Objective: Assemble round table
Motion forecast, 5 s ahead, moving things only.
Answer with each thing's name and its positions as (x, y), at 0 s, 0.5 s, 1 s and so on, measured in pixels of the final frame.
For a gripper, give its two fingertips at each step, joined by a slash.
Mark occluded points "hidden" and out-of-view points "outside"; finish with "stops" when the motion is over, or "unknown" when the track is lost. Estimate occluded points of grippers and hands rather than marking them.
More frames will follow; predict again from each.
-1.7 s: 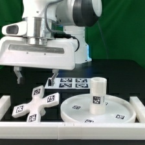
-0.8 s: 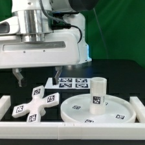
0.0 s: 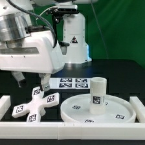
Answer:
gripper: (25, 86)/(43, 89) (23, 89)/(38, 92) (23, 89)/(37, 92) (24, 97)/(34, 102) (25, 98)/(37, 102) (29, 103)/(41, 108) (27, 102)/(38, 108) (27, 101)/(38, 106) (30, 103)/(41, 109) (33, 105)/(45, 111) (35, 105)/(44, 110)

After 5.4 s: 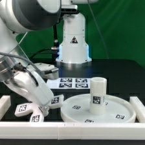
white cross-shaped table base: (39, 105) (58, 75) (70, 73) (94, 67) (99, 68) (99, 69) (98, 72) (98, 76) (96, 76) (95, 76) (94, 77)
white round tabletop: (98, 110) (98, 110) (98, 110) (98, 110) (98, 110) (98, 110) (98, 110) (97, 110) (95, 110) stops
white cylindrical table leg: (98, 96) (98, 96) (98, 96) (98, 96) (98, 96) (98, 96) (98, 96) (96, 96) (95, 96) stops
gripper: (36, 105)/(44, 109) (48, 77)/(58, 78) (54, 78)/(63, 78) (93, 67)/(105, 67) (95, 63)/(107, 61) (93, 67)/(105, 67) (92, 72)/(104, 72) (92, 76)/(103, 76) (90, 76)/(100, 76) (95, 77)/(94, 77) (96, 75)/(96, 76)

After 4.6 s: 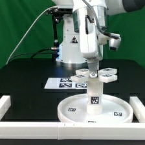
gripper: (96, 76)/(94, 77) (98, 72)/(98, 73) (92, 66)/(104, 64) (88, 66)/(110, 64) (82, 70)/(108, 68) (83, 72)/(108, 70) (84, 73)/(109, 72) (84, 73)/(109, 73) (84, 74)/(109, 73) (83, 79)/(108, 80) (87, 79)/(104, 80)

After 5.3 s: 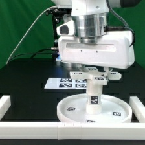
white cross-shaped table base: (95, 76) (97, 77) (98, 77) stops
white round tabletop: (94, 110) (96, 110) (97, 110) stops
white cylindrical table leg: (94, 95) (96, 96) (97, 96) stops
gripper: (88, 79)/(103, 81) (95, 79)/(100, 83) (96, 77)/(101, 83) (92, 69)/(104, 74) (87, 69)/(111, 70) (84, 71)/(109, 69) (83, 71)/(108, 70) (83, 75)/(108, 74) (84, 78)/(109, 78) (88, 78)/(105, 78) (92, 77)/(106, 81)

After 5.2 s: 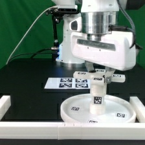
gripper: (93, 77)/(105, 81) (97, 77)/(101, 82) (93, 67)/(105, 71) (89, 63)/(113, 63) (87, 65)/(113, 63) (83, 69)/(108, 66) (84, 74)/(109, 71) (86, 77)/(111, 75) (86, 79)/(110, 77) (90, 78)/(107, 78) (93, 77)/(106, 80)

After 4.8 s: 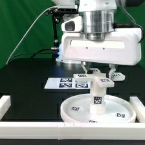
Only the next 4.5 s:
gripper: (92, 77)/(107, 79) (95, 76)/(104, 81) (97, 76)/(101, 81) (97, 64)/(106, 70) (90, 61)/(111, 62) (87, 64)/(113, 64) (87, 69)/(112, 68) (85, 73)/(110, 73) (87, 79)/(112, 78) (90, 79)/(107, 79)

